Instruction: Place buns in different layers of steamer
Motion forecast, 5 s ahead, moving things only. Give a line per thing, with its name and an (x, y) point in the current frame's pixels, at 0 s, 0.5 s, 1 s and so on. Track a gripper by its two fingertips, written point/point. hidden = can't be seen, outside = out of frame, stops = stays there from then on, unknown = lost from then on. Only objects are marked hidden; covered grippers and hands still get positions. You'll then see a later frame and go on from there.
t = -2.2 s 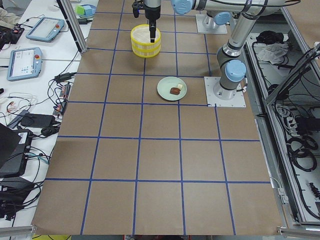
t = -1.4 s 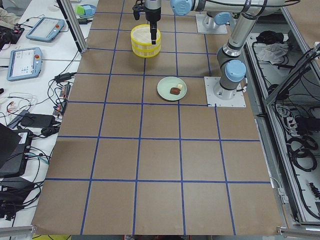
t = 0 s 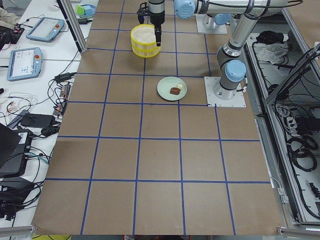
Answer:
robot's left gripper: (159, 46)/(158, 36) (166, 60)/(164, 49) (173, 69)/(171, 59) (175, 72)/(173, 62) (176, 74)/(174, 63) (177, 76)/(175, 66) (176, 82)/(174, 72) (175, 86)/(172, 77) (175, 87)/(173, 78) (178, 88)/(175, 80) (179, 88)/(176, 80)

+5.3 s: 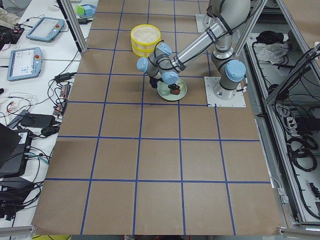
white bun: (180, 86) (180, 86) (180, 85) (176, 82) (171, 78) (167, 73) (164, 68) (162, 63) (156, 54) (149, 45) (145, 38)
yellow steamer layer: (146, 37) (146, 37) (146, 37) (146, 37) (146, 37) (146, 37) (145, 33) (145, 27) hidden hidden hidden
robot's left gripper: (179, 88)/(176, 79) (180, 87)/(177, 79) (179, 84)/(179, 83) (176, 81)/(176, 81) (171, 75)/(171, 75) (167, 71)/(167, 70) (164, 66)/(164, 66) (163, 63)/(163, 63) (157, 55)/(157, 54) (151, 43)/(151, 42) (144, 35)/(144, 35)
robot's right gripper: outside outside (148, 3)/outside (143, 21)/(144, 14) (144, 28)/(144, 21) (144, 29)/(145, 25) (144, 26)/(144, 26) (145, 19)/(145, 19) (147, 8)/(147, 7) (146, 2)/(146, 2) (146, 2)/(146, 1)

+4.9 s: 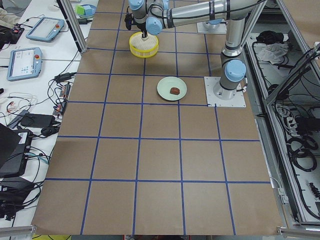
yellow steamer layer: hidden hidden (147, 10) (147, 13) (145, 21) (144, 28) (143, 31) (143, 34) (143, 36) stops
robot's left gripper: (147, 36)/(146, 36) (142, 34)/(142, 33) (141, 36)/(141, 36) (138, 38)/(138, 35) (140, 43)/(139, 31) (145, 50)/(145, 40) (153, 62)/(154, 52) (168, 78)/(168, 68) (173, 86)/(173, 75) (174, 91)/(174, 80) (175, 94)/(174, 84)
robot's right gripper: (146, 2)/(146, 1) (146, 2)/(146, 1) (146, 2)/(146, 1) (146, 2)/(146, 1) (146, 4)/(146, 4) (146, 14)/(146, 13) (144, 23)/(144, 22) (145, 25)/(145, 24) stops

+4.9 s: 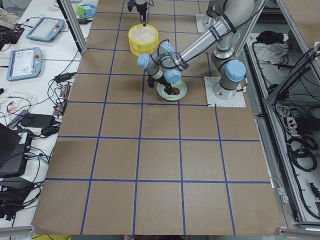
brown bun: (175, 91) (175, 91) (172, 88) (168, 84) (163, 78) (155, 60) (148, 42) (145, 35) stops
robot's left gripper: (175, 94)/(175, 84) (174, 94)/(173, 84) (174, 93)/(174, 85) (173, 90)/(173, 88) (161, 77)/(161, 76) (152, 55)/(152, 54) (147, 38)/(147, 37) (144, 30)/(144, 29) (144, 32)/(144, 31) (146, 35)/(145, 29) (146, 38)/(142, 26)
robot's right gripper: (145, 27)/(145, 26) (145, 28)/(145, 26) (143, 25)/(144, 19) (150, 5)/outside outside outside stops

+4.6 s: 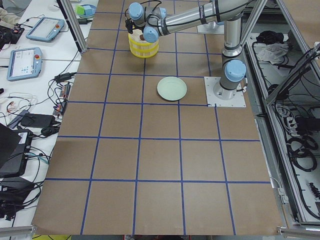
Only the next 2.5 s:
robot's left gripper: (147, 35)/(144, 28) (145, 39)/(142, 27) (145, 46)/(145, 37) (154, 41)/(154, 33) (159, 33)/(160, 23) (158, 39)/(156, 28)

